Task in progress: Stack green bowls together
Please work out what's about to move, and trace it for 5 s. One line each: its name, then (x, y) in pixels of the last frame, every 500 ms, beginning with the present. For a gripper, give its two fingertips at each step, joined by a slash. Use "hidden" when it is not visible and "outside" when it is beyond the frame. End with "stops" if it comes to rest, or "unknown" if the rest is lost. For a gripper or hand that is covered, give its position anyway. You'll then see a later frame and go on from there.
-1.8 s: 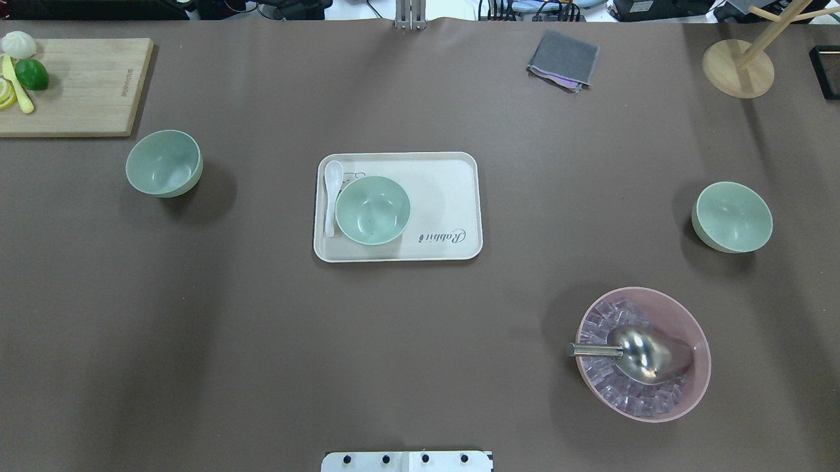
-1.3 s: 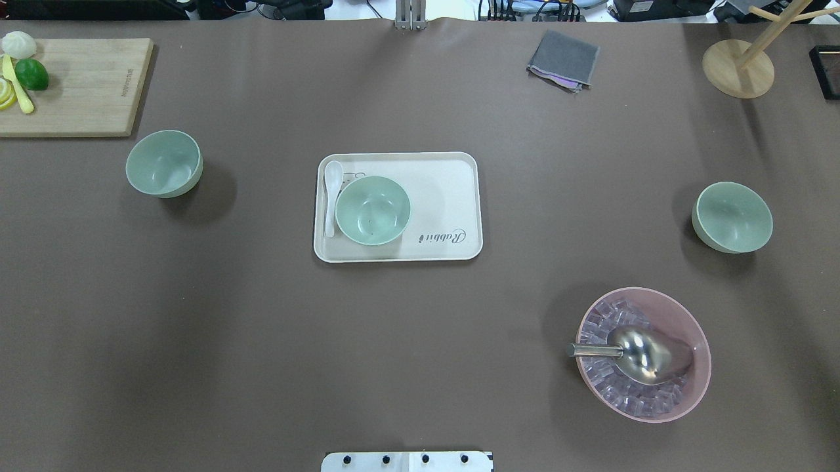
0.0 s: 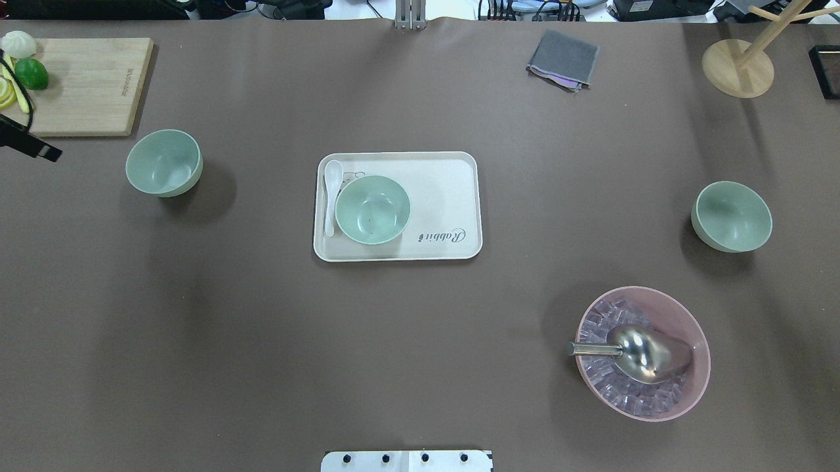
green bowl: (164, 164) (164, 164) (164, 164) (169, 165) (166, 166) (172, 163) (214, 164) (296, 174) (347, 184) (361, 192) (371, 200)
robot's left gripper: (36, 136)/(69, 159) (103, 150)/(138, 168) (121, 156)/(154, 171) (137, 160)/(149, 166) (134, 157)/(143, 162) (142, 155)/(144, 156) (171, 138)/(173, 139) (269, 164)/(271, 165) (332, 177)/(335, 178) (342, 188)/(344, 188) (337, 192)/(339, 193)
robot's right gripper: outside (791, 196)/outside (771, 191)/(825, 181) (767, 187)/(821, 177) stops

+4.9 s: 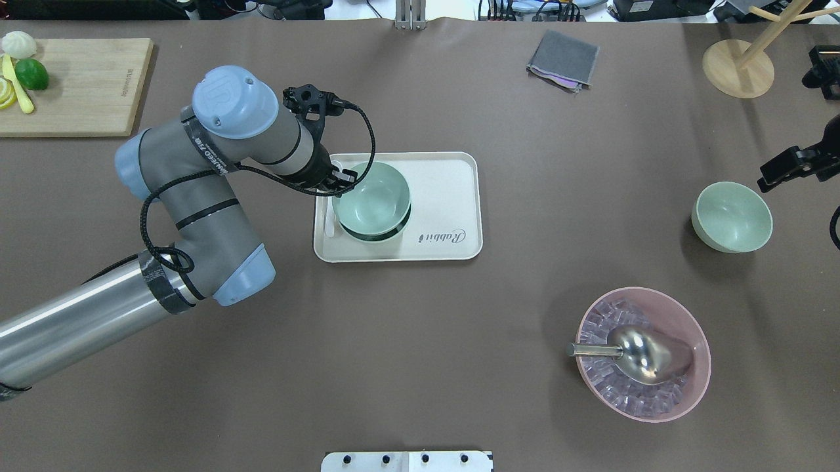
robot's left gripper: (338, 191)/(341, 191) (336, 194)/(338, 195) (340, 203)/(343, 204) (341, 205)/(343, 205) (336, 203)/(350, 206) (309, 192)/(354, 202) (176, 158)/(218, 173) (6, 166)/(46, 182) outside/(25, 191) stops
robot's right gripper: (763, 186)/(817, 176) (762, 186)/(815, 176) (761, 188)/(815, 177) (760, 189)/(813, 178) (760, 189)/(813, 179) (760, 190)/(813, 179) (766, 195)/(819, 185) (769, 200)/(822, 190) (759, 198)/(803, 192) (753, 204)/(789, 201) (747, 210)/(778, 208)

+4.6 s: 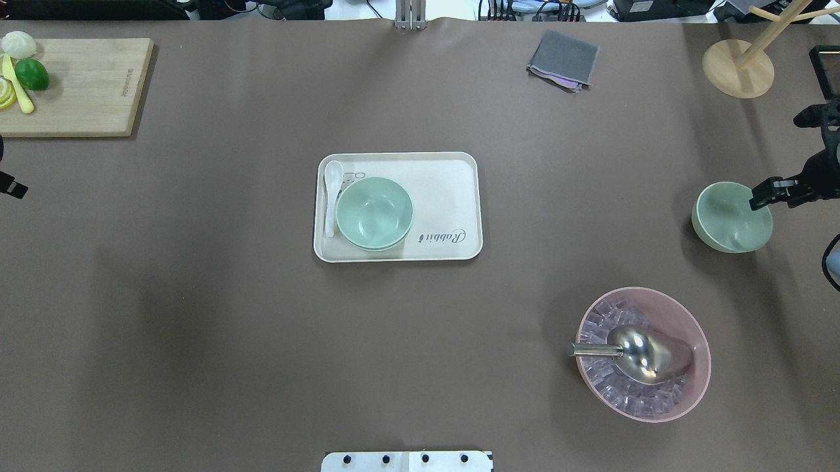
green bowl: (732, 218) (732, 218) (732, 217) (729, 217) (687, 196) (624, 164) (545, 147) (451, 164) (383, 182) (368, 204) (374, 209)
robot's left gripper: outside/(23, 193) outside/(23, 193) outside/(23, 193) outside/(24, 192) outside/(24, 192) outside/(21, 197) outside/(20, 199) outside/(17, 201) outside outside outside
robot's right gripper: (752, 205)/(787, 203) (747, 211)/(777, 208) (749, 213)/(767, 212) (756, 216)/(763, 215) (747, 206)/(750, 206) (688, 164)/(691, 164) (576, 146)/(578, 146) (488, 167)/(491, 168) (423, 190)/(425, 191) (406, 211)/(408, 211) (411, 215)/(414, 216)

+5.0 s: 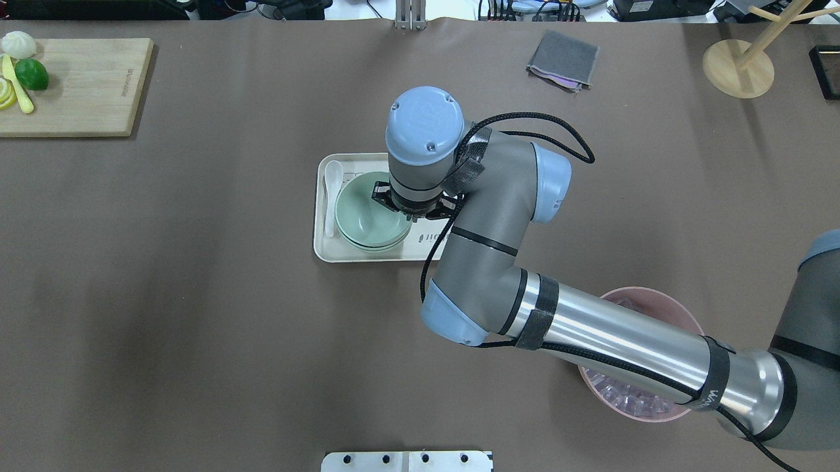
robot's right gripper: (411, 215)/(414, 216) (410, 214)/(413, 215) (408, 215)/(411, 215) (404, 212)/(415, 214) (400, 195)/(447, 206) (486, 185)/(537, 189) (581, 170)/(635, 166) (738, 166)/(797, 153) outside outside outside

